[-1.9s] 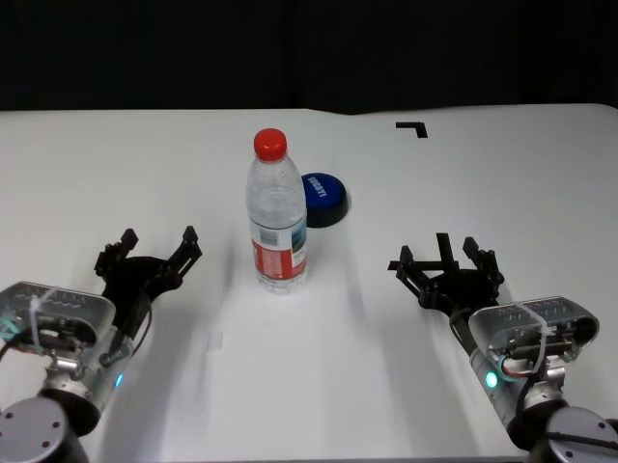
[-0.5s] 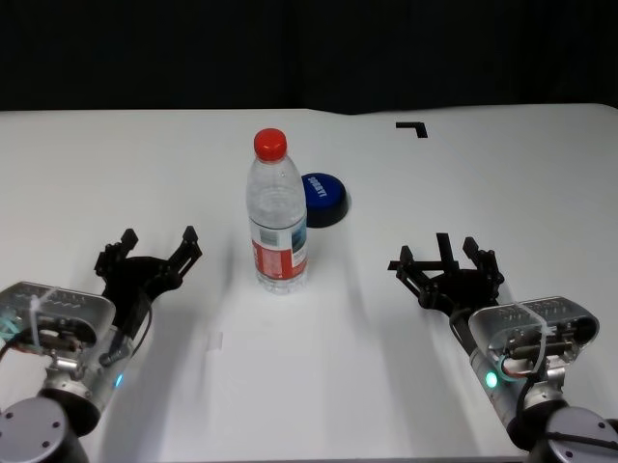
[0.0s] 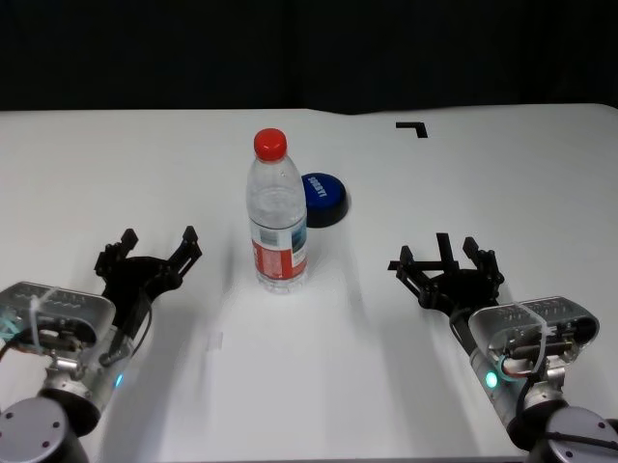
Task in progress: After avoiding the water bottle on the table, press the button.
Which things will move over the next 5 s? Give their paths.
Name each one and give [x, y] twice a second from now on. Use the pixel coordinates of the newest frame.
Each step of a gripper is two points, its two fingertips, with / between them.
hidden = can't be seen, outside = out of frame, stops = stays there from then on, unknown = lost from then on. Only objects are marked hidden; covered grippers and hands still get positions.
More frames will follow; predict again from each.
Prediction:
robot's left gripper: [111, 220]/[173, 228] [112, 218]/[175, 227] [112, 214]/[176, 226] [113, 212]/[178, 228] [126, 216]/[190, 236] [139, 226]/[202, 247] [155, 227]/[216, 249] [170, 219]/[229, 241] [182, 209]/[240, 233] [186, 205]/[244, 229] [186, 204]/[243, 228]

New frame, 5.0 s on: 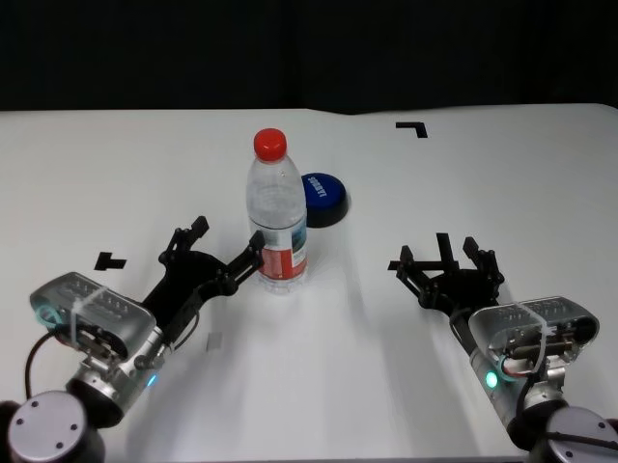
robot's left gripper: [186, 204]/[243, 228] [172, 206]/[231, 228] [145, 207]/[207, 227] [117, 208]/[182, 224] [98, 212]/[164, 226] [91, 222]/[157, 235] [91, 229]/[157, 242] [90, 223]/[156, 236] [94, 209]/[159, 224] [103, 195]/[166, 211] [113, 180]/[173, 197]

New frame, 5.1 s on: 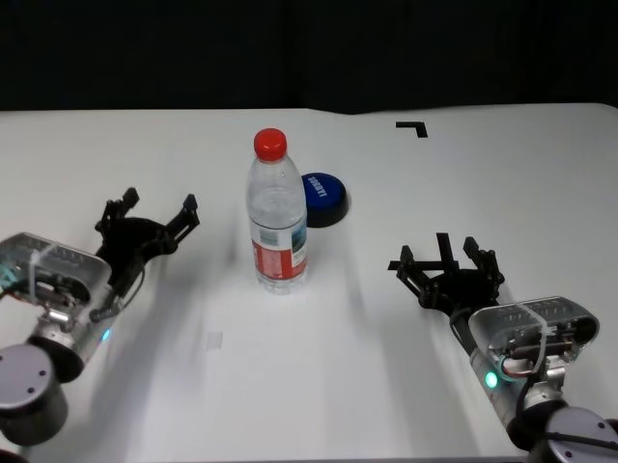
robot's left gripper: [114, 177]/[174, 194] [119, 162]/[178, 180] [127, 146]/[183, 166] [138, 135]/[193, 156] [153, 123]/[206, 147] [165, 117]/[217, 141] [179, 114]/[229, 139] [193, 113]/[242, 138] [202, 113]/[251, 138] stops

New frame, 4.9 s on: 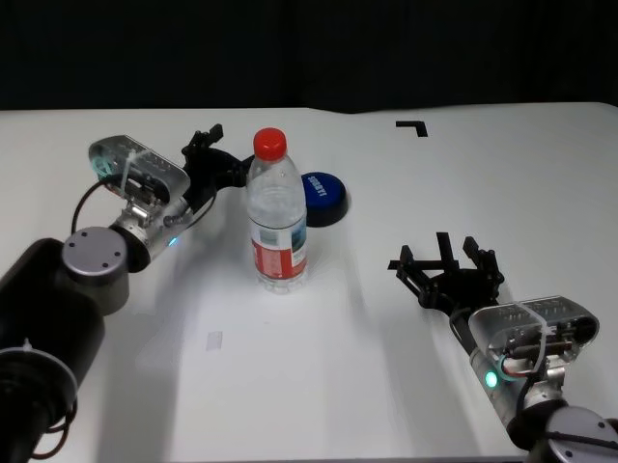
robot's left gripper: [207, 111]/[255, 137] [195, 111]/[244, 136] [174, 113]/[226, 137] [151, 118]/[206, 139] [131, 126]/[188, 146] [117, 139]/[177, 157] [109, 151]/[170, 168] [106, 163]/[167, 179] [102, 171]/[165, 185] [97, 176]/[160, 190] [92, 182]/[156, 196]

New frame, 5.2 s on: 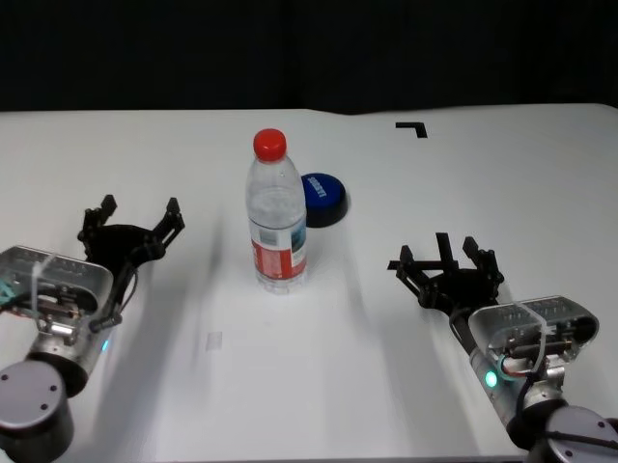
robot's left gripper: [91, 185]/[155, 198] [86, 192]/[151, 204] [79, 197]/[145, 209] [71, 203]/[138, 213] [63, 210]/[131, 220] [59, 219]/[128, 227] [64, 226]/[133, 235] [73, 231]/[141, 239] [78, 234]/[146, 242] stops

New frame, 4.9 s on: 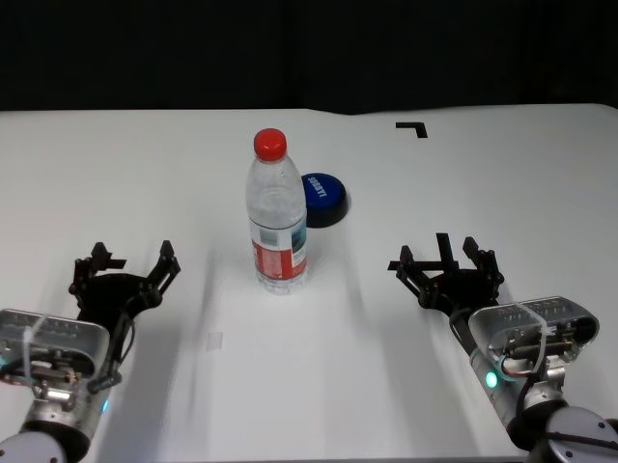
robot's right gripper: [407, 238]/[468, 232] [406, 236]/[467, 229] [399, 226]/[460, 217] [392, 205]/[453, 195] [387, 188]/[446, 176] [384, 179]/[442, 166] [376, 174]/[433, 160] [368, 168]/[424, 154] [362, 159]/[417, 145] [355, 152]/[410, 138] [350, 149]/[405, 135]

